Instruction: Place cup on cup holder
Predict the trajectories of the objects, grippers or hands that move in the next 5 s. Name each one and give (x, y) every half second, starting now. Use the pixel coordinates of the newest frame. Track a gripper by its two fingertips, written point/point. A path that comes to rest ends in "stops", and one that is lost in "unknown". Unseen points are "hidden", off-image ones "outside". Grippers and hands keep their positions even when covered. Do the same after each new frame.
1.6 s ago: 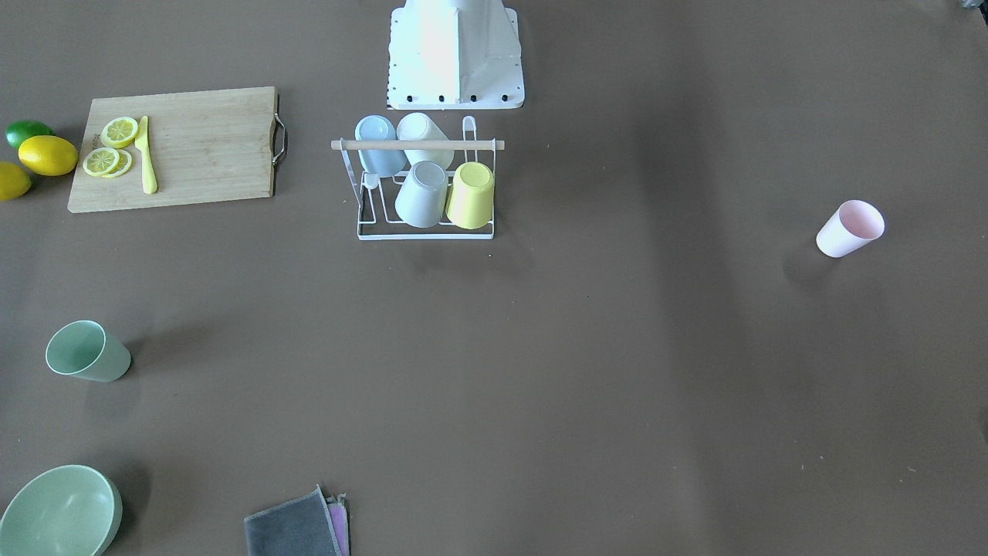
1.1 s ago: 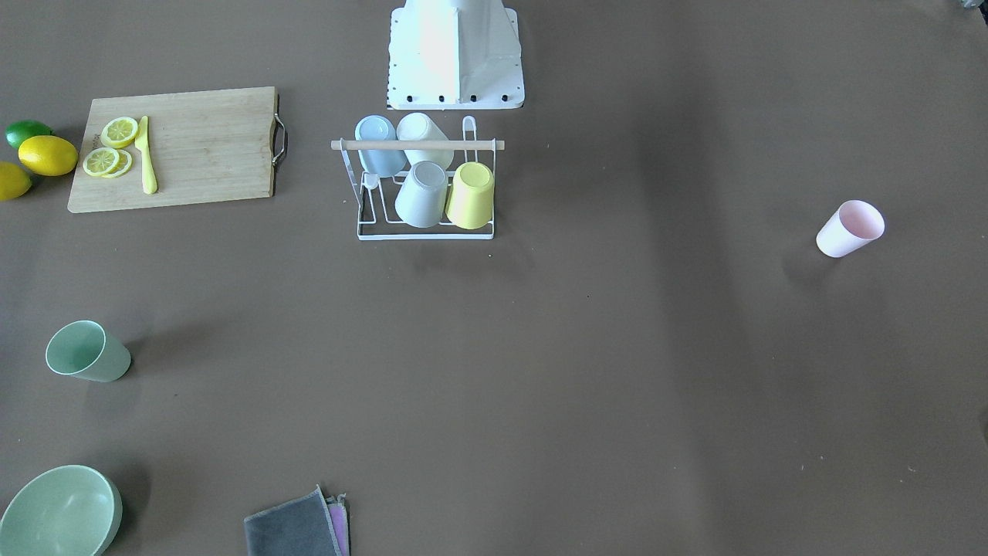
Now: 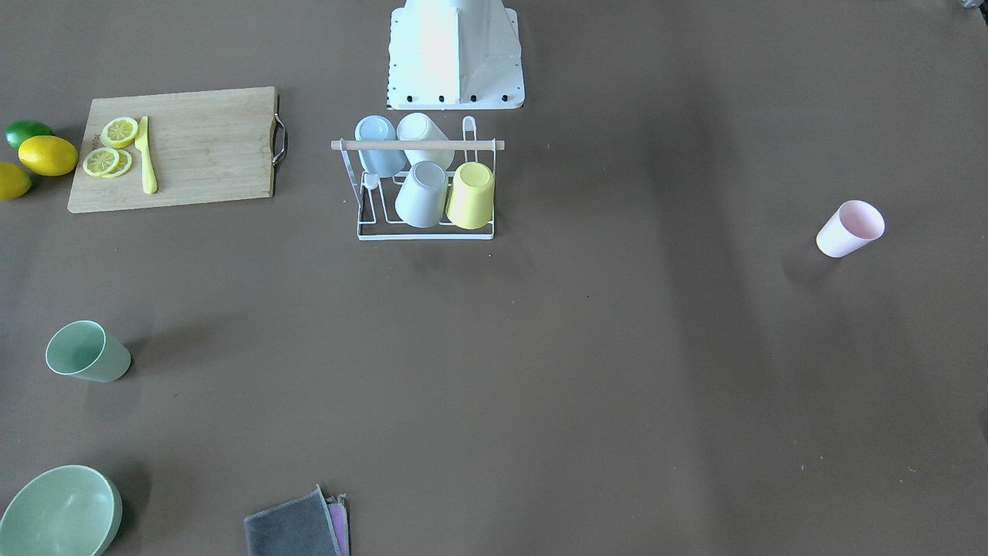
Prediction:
robot's left gripper: outside outside outside outside/(981, 232) (915, 254)/(882, 209) (848, 250)/(833, 202) (840, 248)/(827, 201) (850, 250)/(836, 205) (862, 248)/(848, 205) (870, 248)/(856, 205) (873, 252)/(858, 210)
robot's right gripper: outside outside outside outside outside outside outside (35, 295)/outside (91, 287)/(1, 313) (92, 288)/(12, 327) (97, 307)/(30, 355)

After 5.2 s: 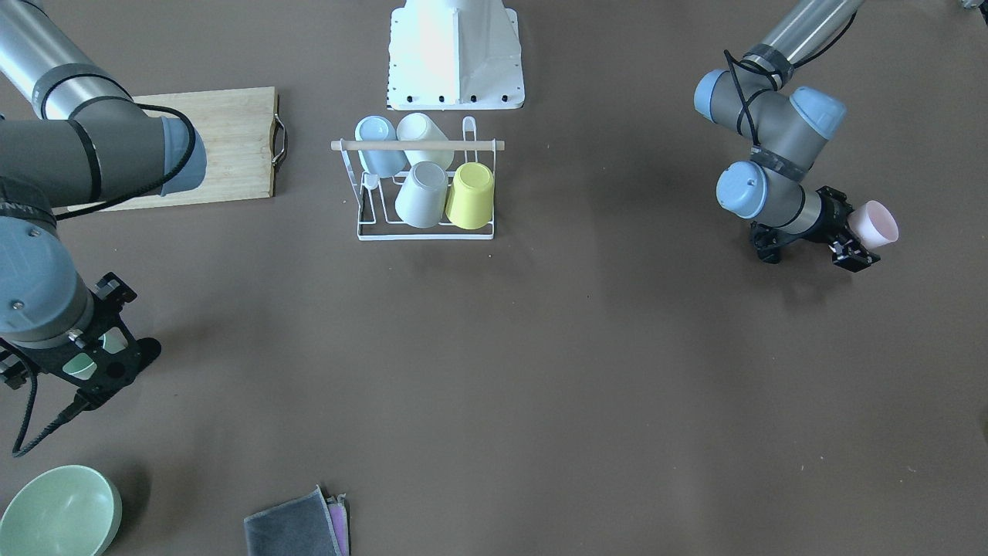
pink cup: (868, 227) (878, 233) (886, 239) (871, 247) (856, 254) (821, 249) (751, 222) (681, 194) (609, 146) (535, 87) (486, 63)
robot's left gripper: (873, 256)/(859, 217) (882, 259)/(869, 228) (900, 262)/(881, 232) (904, 273)/(877, 243) (891, 276)/(863, 247) (841, 293)/(807, 268) (744, 297)/(718, 267) (673, 242)/(650, 207) (584, 155)/(569, 118) (506, 83)/(499, 49) (460, 79)/(458, 49)
robot's right gripper: (111, 314)/(48, 364) (142, 308)/(86, 359) (135, 315)/(88, 371) (134, 319)/(99, 378) (130, 324)/(100, 384) (120, 332)/(97, 393) (113, 335)/(94, 395) (103, 331)/(86, 391) (103, 321)/(84, 380) (100, 319)/(81, 374) (96, 325)/(81, 369)

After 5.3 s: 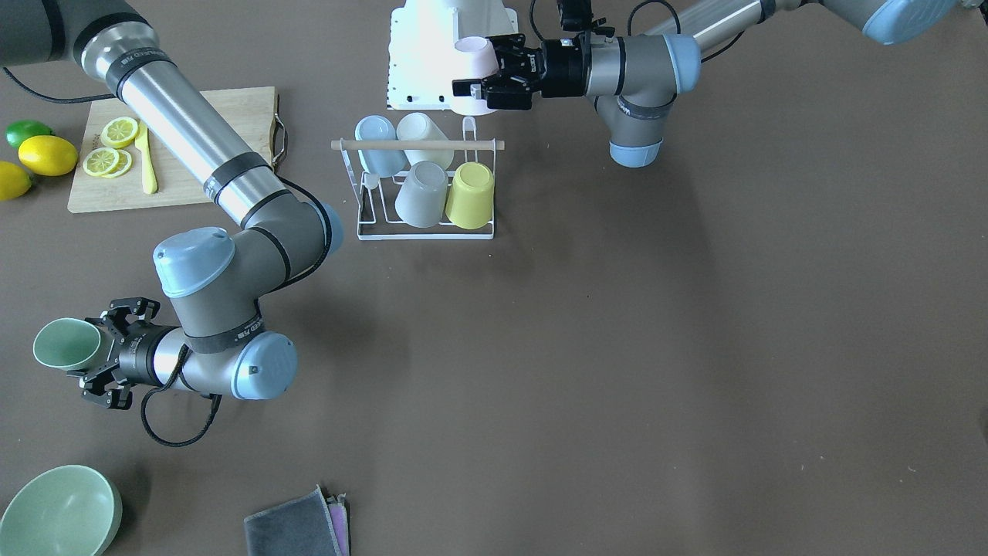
pink cup: (474, 76) (469, 84) (467, 99) (467, 126) (468, 141) stops
mint green cup: (76, 347) (93, 362) (117, 366) (154, 354) (196, 341) (227, 325) (249, 310) (282, 281) (325, 239) (312, 220) (315, 205)
robot's left gripper: (453, 88)/(453, 62) (447, 97)/(448, 73) (446, 101)/(447, 77) (444, 101)/(445, 77) (449, 106)/(449, 74) (455, 110)/(453, 77) (492, 143)/(482, 108) (586, 226)/(563, 187) (722, 292)/(680, 255) (896, 281)/(831, 255) outside/(969, 212)
robot's right gripper: (92, 324)/(78, 370) (95, 328)/(80, 376) (127, 356)/(104, 405) (147, 335)/(120, 383) (210, 311)/(178, 357) (243, 297)/(210, 345) (255, 283)/(221, 333) (315, 257)/(285, 305) (335, 215)/(312, 260) (318, 198)/(301, 242) (326, 181)/(312, 223)

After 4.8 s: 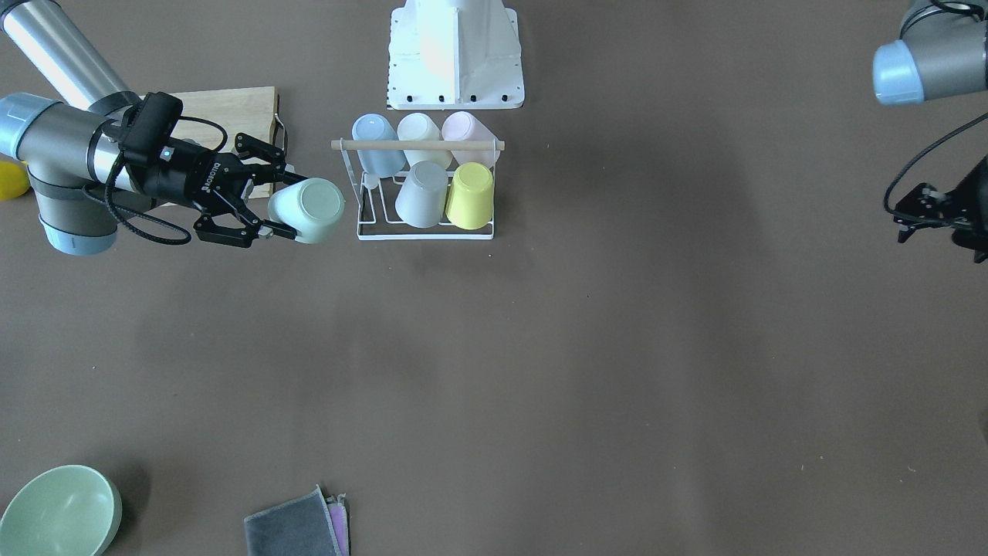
mint green cup: (306, 210) (326, 199) (346, 188) (360, 179) (365, 175) (366, 172) (362, 171) (358, 174) (368, 188) stops
robot's left gripper: (973, 254)/(904, 236) outside outside outside outside stops
robot's right gripper: (315, 188)/(299, 231) (339, 178)/(326, 217) (353, 169)/(342, 207) (366, 160)/(358, 197) (369, 157)/(362, 194) (368, 157)/(362, 193) (368, 156)/(361, 192) (359, 150)/(351, 196) (355, 151)/(345, 200) (338, 161)/(326, 210) (279, 192)/(263, 246)

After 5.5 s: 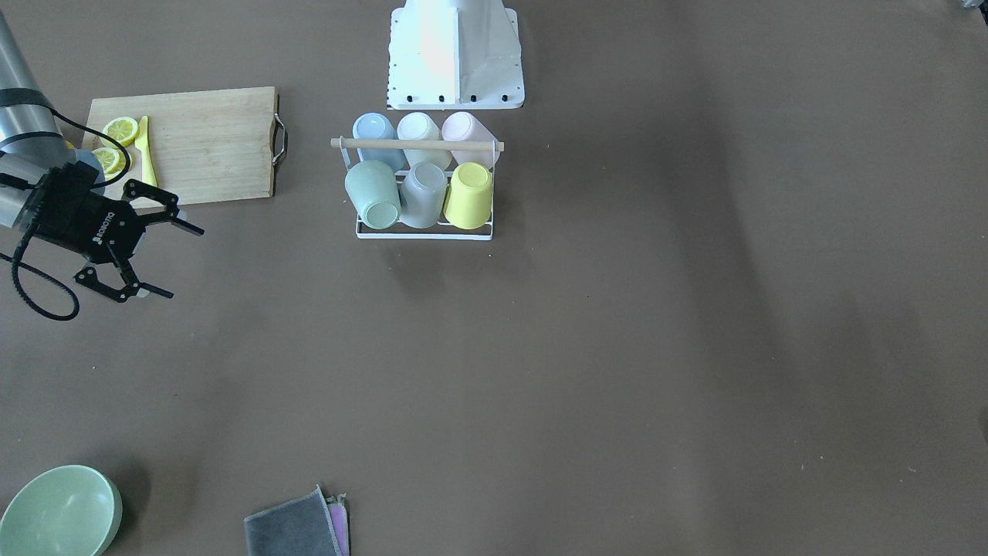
robot's right gripper: (203, 238)/(176, 295) (103, 295)/(53, 346) outside outside outside outside outside outside outside stops

